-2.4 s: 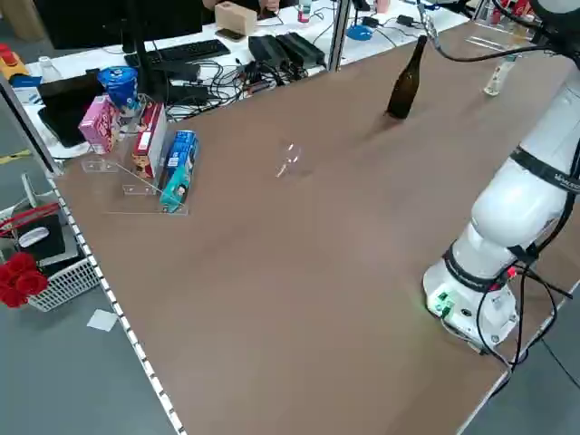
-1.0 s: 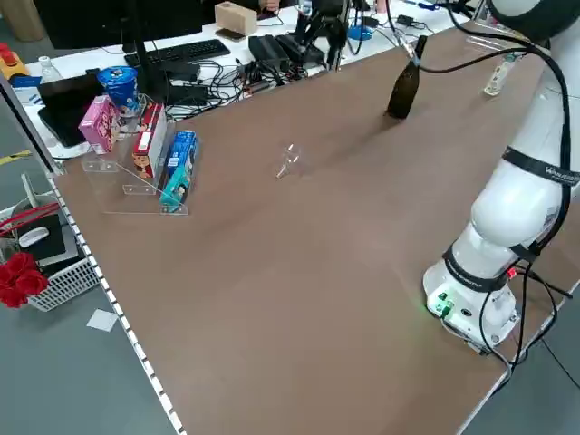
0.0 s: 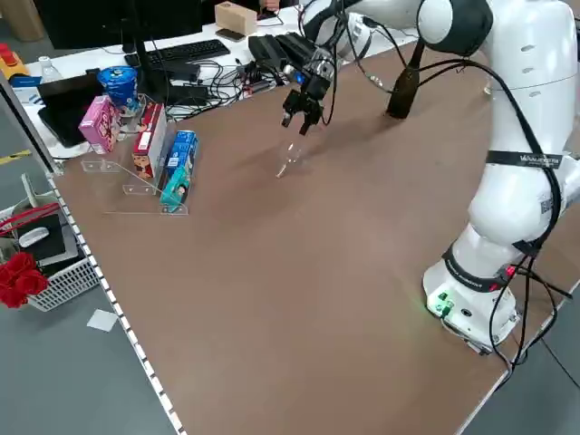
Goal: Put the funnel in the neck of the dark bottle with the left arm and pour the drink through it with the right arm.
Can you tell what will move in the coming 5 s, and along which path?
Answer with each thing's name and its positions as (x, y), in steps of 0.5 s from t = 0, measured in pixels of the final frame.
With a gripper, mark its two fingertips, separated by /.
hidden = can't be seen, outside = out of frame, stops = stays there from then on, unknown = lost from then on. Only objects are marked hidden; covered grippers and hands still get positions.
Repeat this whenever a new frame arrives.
clear plastic funnel: (290, 160) (290, 160) (290, 160) (293, 156) (296, 150) (308, 132) (357, 68) (401, 24) (424, 10) (435, 8) (443, 7)
left gripper: (284, 126)/(302, 135) (278, 140)/(294, 149) (279, 145)/(291, 152) (282, 141)/(291, 146) (285, 136)/(292, 139) (296, 119)/(301, 122) (340, 57)/(344, 59) (383, 16)/(387, 19) outside outside outside

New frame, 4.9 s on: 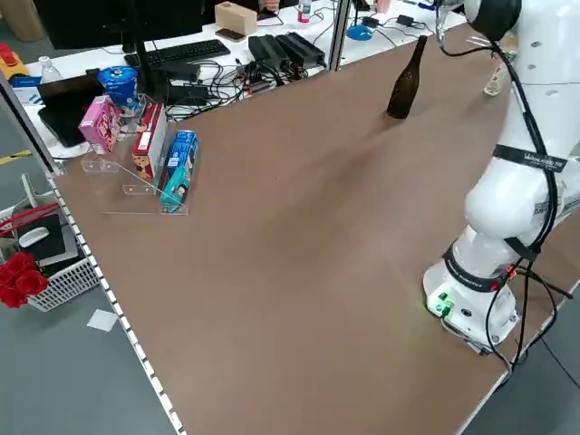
clear plastic funnel: (444, 6) (441, 9) (438, 12) (436, 14) (435, 15) (433, 17) (432, 19) (431, 20) (431, 20) (431, 20) hidden
left gripper: outside outside (420, 12)/(424, 14) (420, 13)/(424, 15) (420, 15)/(424, 17) (420, 17)/(423, 19) (418, 20)/(423, 22) (413, 21)/(420, 22) (406, 17)/(415, 19) (399, 13)/(410, 15) outside
right gripper: outside outside outside outside outside (498, 60)/(520, 68) (494, 66)/(514, 74) (491, 71)/(509, 78) (491, 72)/(507, 79) (491, 74)/(505, 79) outside

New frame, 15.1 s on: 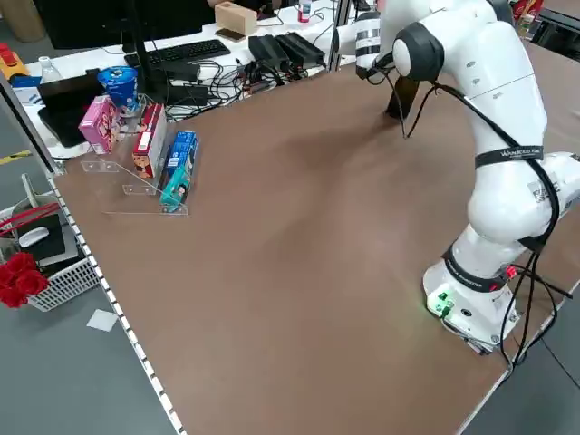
right gripper: outside outside outside outside outside outside (491, 40)/(503, 46) (489, 50)/(501, 57) (487, 64)/(499, 71) (486, 68)/(498, 75) (485, 69)/(498, 77)

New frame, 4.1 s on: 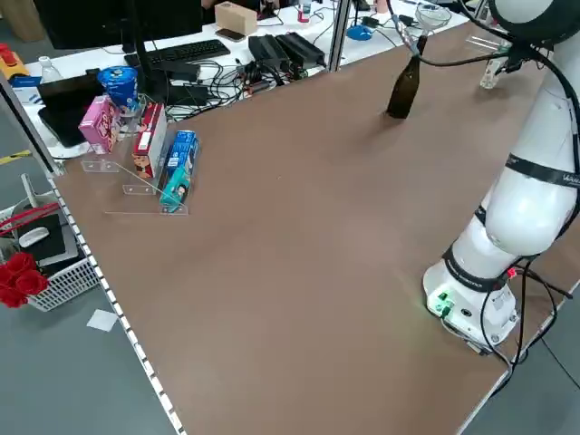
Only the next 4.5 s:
right gripper: (487, 66)/(498, 73) (486, 68)/(498, 75) (485, 70)/(498, 77) (483, 71)/(499, 79) (486, 67)/(504, 76) (491, 58)/(511, 69) (501, 47)/(521, 58) (517, 36)/(537, 45) (528, 30)/(547, 41) (531, 27)/(550, 39)

